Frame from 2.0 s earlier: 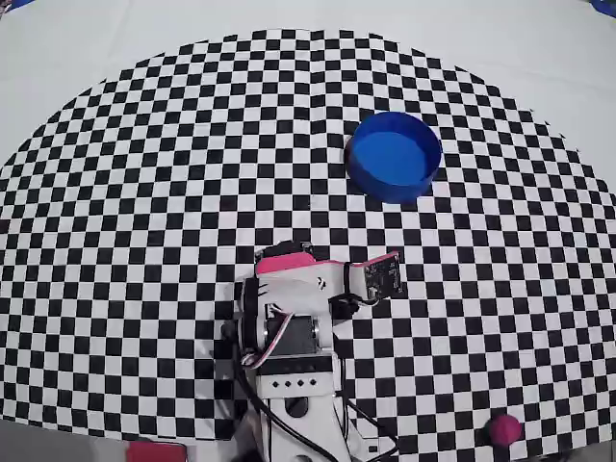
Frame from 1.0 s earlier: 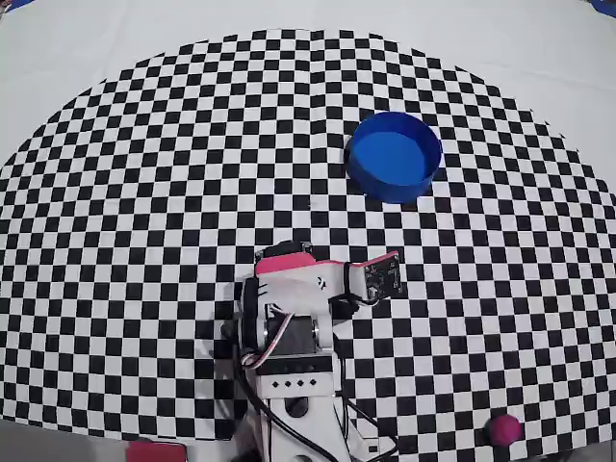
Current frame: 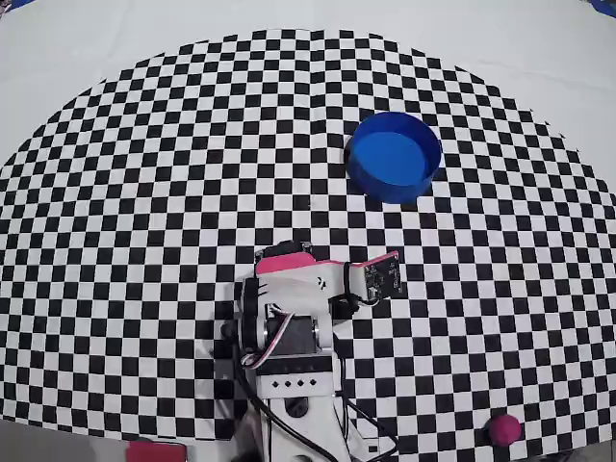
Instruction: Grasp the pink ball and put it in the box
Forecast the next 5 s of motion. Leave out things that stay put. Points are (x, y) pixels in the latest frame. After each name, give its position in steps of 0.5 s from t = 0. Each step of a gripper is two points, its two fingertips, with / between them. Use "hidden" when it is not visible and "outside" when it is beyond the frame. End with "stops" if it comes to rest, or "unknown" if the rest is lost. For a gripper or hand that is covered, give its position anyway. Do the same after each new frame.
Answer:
gripper: (293, 226)/(293, 226) (293, 226)/(293, 226) (293, 226)/(293, 226) (293, 226)/(293, 226) (293, 226)/(293, 226) (293, 226)/(293, 226) (292, 209)/(292, 208) (288, 150)/(286, 142) (287, 140)/(260, 126) (295, 133)/(252, 135) (304, 123)/(260, 126)

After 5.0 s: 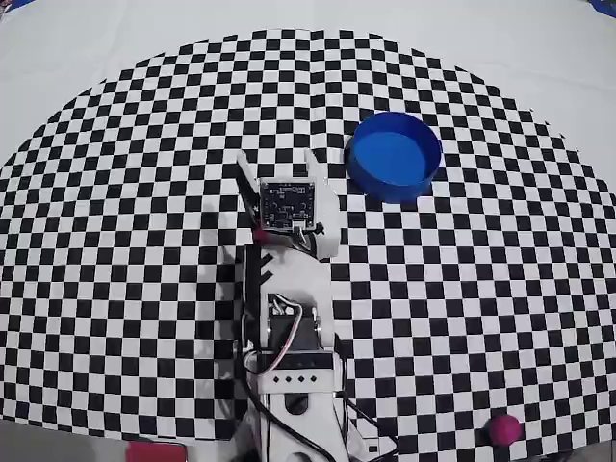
gripper: (304, 123)/(260, 126) (309, 120)/(265, 122) (337, 121)/(293, 119) (385, 131)/(342, 121) (453, 157)/(412, 138) (503, 194)/(468, 167) (537, 229)/(507, 196) (567, 276)/(544, 237) (588, 331)/(574, 289) (595, 374)/(589, 331) (594, 401)/(594, 358)

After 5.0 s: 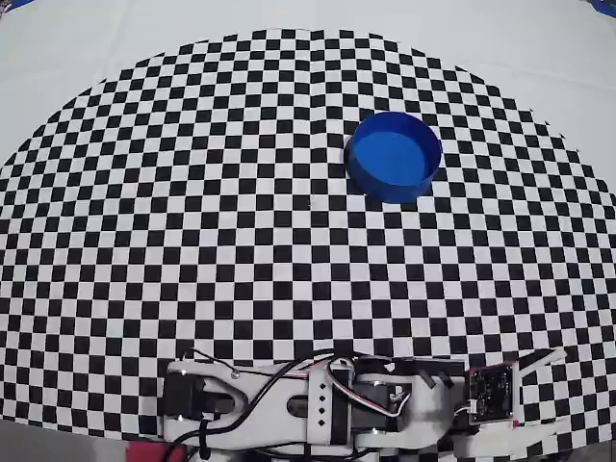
gripper: (594, 401)/(594, 358) (593, 411)/(595, 367) (592, 420)/(596, 377) (588, 429)/(593, 386) (582, 433)/(587, 392) (577, 435)/(581, 396) (570, 437)/(575, 398) (564, 438)/(568, 401) (556, 439)/(560, 402) (551, 440)/(555, 404) (545, 441)/(549, 405)

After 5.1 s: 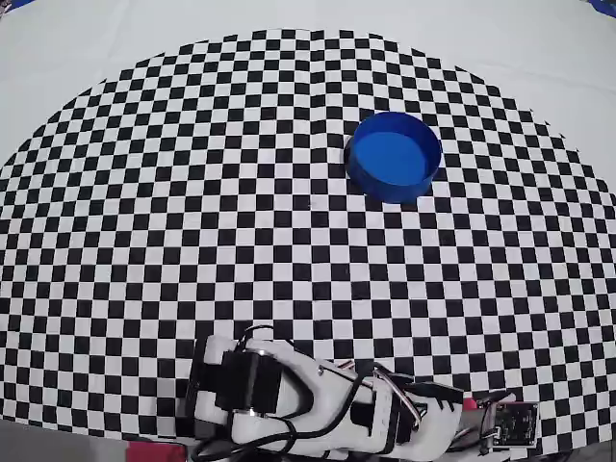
gripper: (543, 441)/(547, 406) (536, 443)/(540, 408) (541, 443)/(545, 408) (546, 443)/(550, 408) (548, 443)/(551, 409) (553, 443)/(557, 409) (555, 443)/(558, 410) (553, 443)/(557, 410) (547, 443)/(551, 410) stops

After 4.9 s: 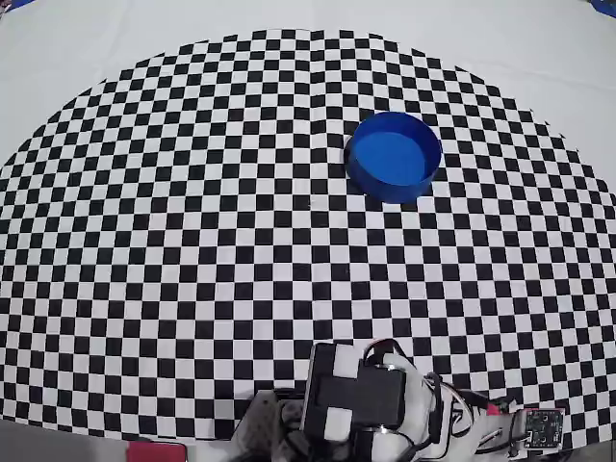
pink ball: hidden hidden hidden hidden hidden hidden hidden (568, 436) (577, 425) (575, 385) (562, 327)
gripper: (545, 443)/(549, 410) (545, 443)/(547, 428) (548, 443)/(549, 428) (562, 441)/(564, 425) (573, 439)/(575, 423) (579, 437)/(582, 420) (588, 437)/(591, 420) (605, 433)/(609, 416) (612, 430)/outside outside (612, 311)/(606, 293)

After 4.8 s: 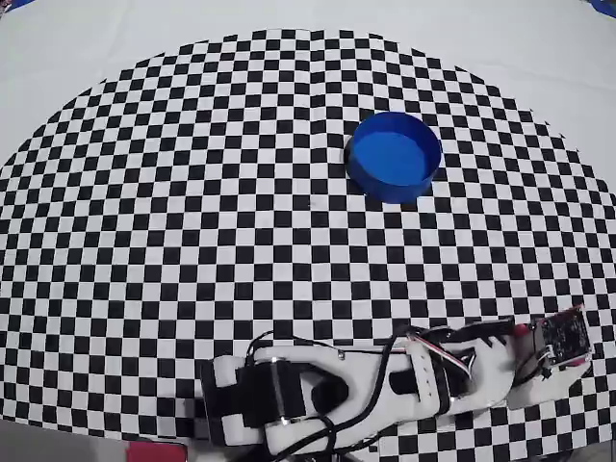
pink ball: (573, 349) (547, 295) (522, 240) hidden hidden hidden hidden hidden hidden hidden hidden
gripper: outside/(612, 321) (598, 270)/(589, 253) (571, 207)/(558, 193) (529, 172)/(514, 159) (489, 148)/(472, 138) (446, 128)/(428, 121) (422, 121)/(404, 115) (419, 126)/(401, 120) (421, 128)/(403, 123) (422, 123)/(405, 117) (424, 117)/(407, 112)

